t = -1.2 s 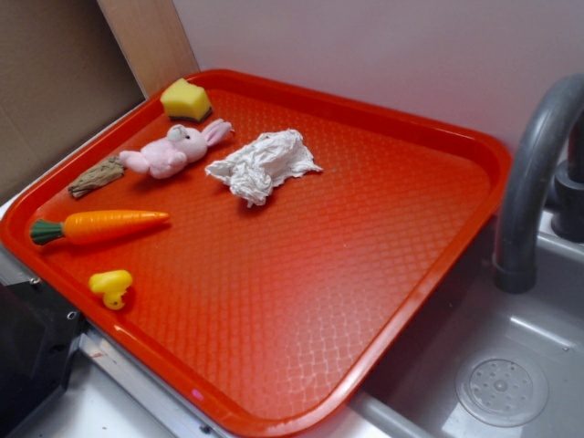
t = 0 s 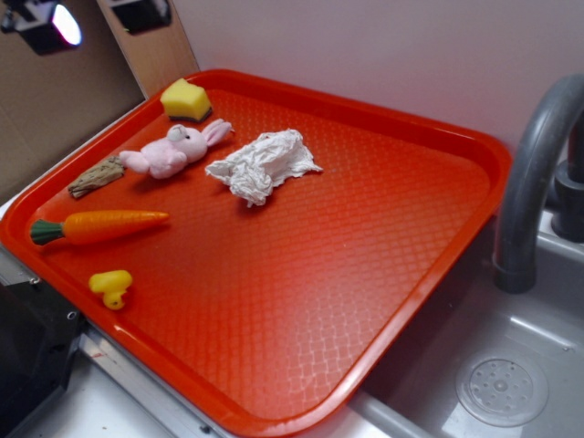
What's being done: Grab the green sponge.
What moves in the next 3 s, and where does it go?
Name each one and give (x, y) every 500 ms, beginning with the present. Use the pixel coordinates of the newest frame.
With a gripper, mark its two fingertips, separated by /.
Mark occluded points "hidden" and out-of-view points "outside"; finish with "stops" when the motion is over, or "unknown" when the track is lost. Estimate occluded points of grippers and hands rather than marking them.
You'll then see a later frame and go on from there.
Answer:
yellow sponge with dark green pad: (186, 101) (186, 101) (186, 101) (186, 101) (183, 97) (157, 90) (138, 52)
robot's right gripper: (82, 41)/(154, 24) (148, 70)/(214, 49) (155, 83)/(213, 61) (159, 104)/(211, 82) (172, 117)/(214, 99) (159, 107)/(189, 100) (153, 59)/(179, 66)

